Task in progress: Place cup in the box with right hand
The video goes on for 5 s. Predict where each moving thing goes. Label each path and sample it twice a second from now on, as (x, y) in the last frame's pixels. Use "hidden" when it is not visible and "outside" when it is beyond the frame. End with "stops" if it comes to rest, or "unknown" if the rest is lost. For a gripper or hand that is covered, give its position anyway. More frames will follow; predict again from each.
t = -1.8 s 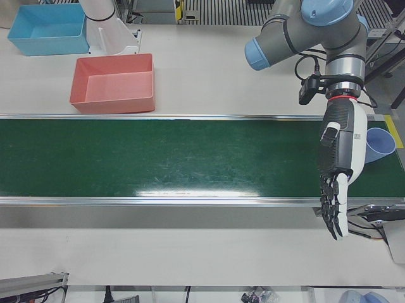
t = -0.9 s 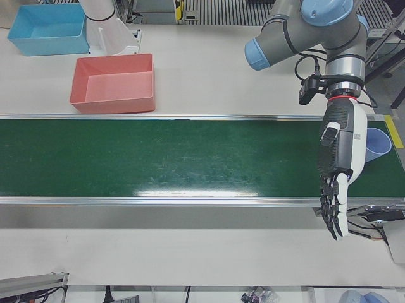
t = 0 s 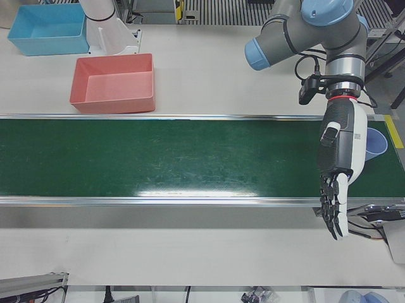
blue plastic cup: (368, 146) (366, 146) (364, 146) (361, 146) (359, 146) (357, 146) (355, 146) (353, 146) hidden hidden hidden

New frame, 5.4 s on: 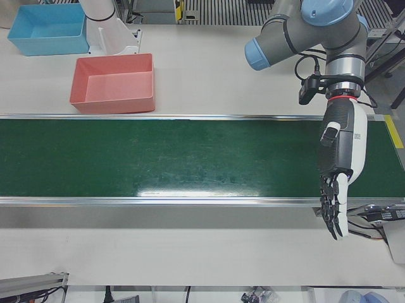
blue plastic cup: hidden hidden hidden (335, 146) (333, 146) (331, 146) (329, 146) (327, 146) (325, 146) (323, 146) (321, 146)

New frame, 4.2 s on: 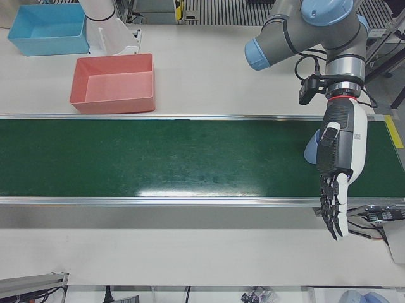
blue plastic cup: (324, 146) (322, 146) (320, 146) (318, 146) (316, 146) (314, 146) (311, 146) (309, 145) (307, 145) (305, 145) (303, 145)

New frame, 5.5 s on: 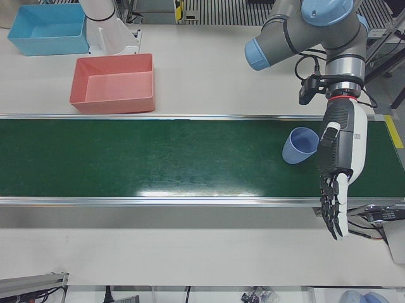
blue plastic cup: (301, 145) (299, 145) (297, 145) (295, 145) (293, 145) (291, 145) (289, 145) (287, 145) (285, 145) (283, 145) (281, 145)

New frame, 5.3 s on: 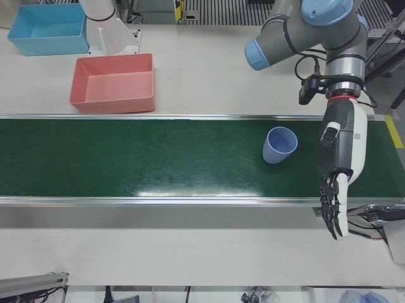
blue plastic cup: (280, 145) (278, 145) (276, 145) (275, 145) (273, 145) (271, 145) (270, 145) (268, 145) (267, 145) (265, 145) (263, 145)

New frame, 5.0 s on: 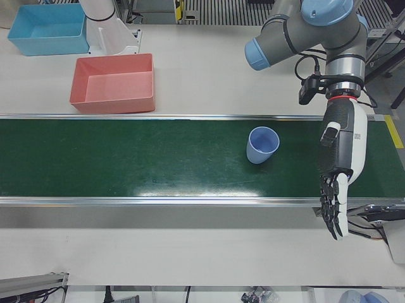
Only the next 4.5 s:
blue plastic cup: (263, 145) (261, 145) (258, 145) (256, 145) (254, 145) (252, 145) (249, 145) (246, 145) (244, 145) (242, 145)

